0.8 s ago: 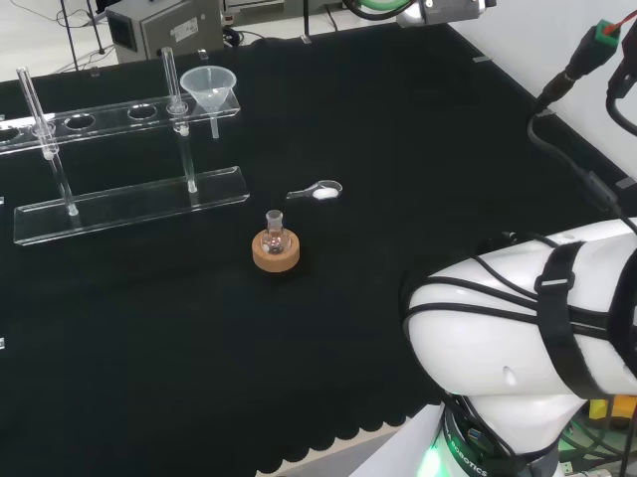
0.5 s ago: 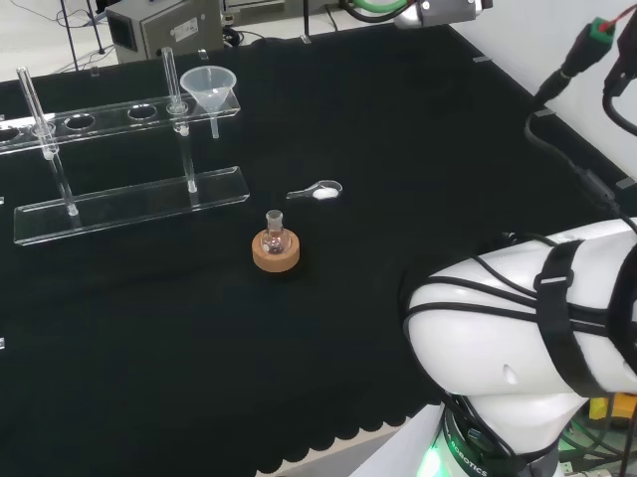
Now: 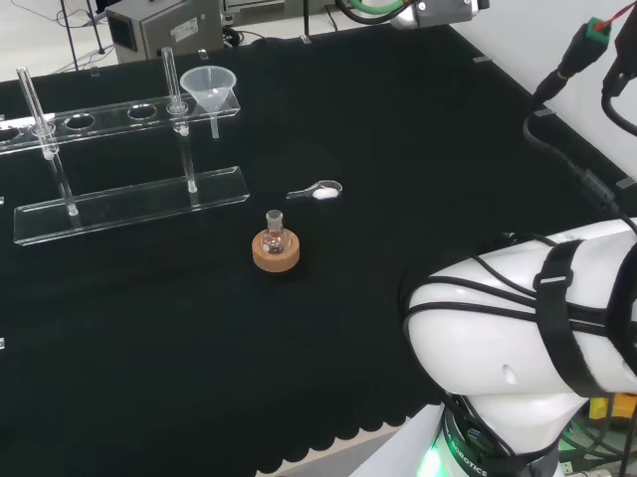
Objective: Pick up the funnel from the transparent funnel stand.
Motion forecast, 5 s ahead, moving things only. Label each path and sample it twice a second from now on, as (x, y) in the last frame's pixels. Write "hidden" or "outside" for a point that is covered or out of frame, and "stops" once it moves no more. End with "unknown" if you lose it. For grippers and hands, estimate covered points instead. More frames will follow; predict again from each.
robot's hand: outside outside outside outside outside (214, 33) (195, 46) (190, 56) (189, 60) (192, 66) (192, 71)

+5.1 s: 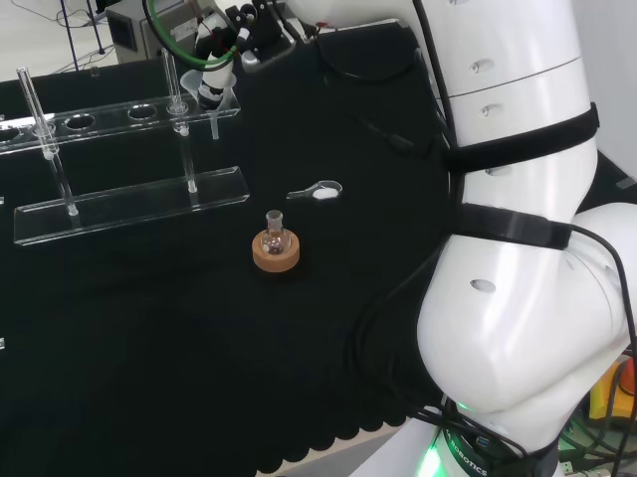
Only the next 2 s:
translucent plastic funnel: (210, 92) (210, 94) (211, 96) (210, 89) (208, 65)
robot's hand: (192, 71) (189, 74) (193, 79) (207, 85) (201, 65)

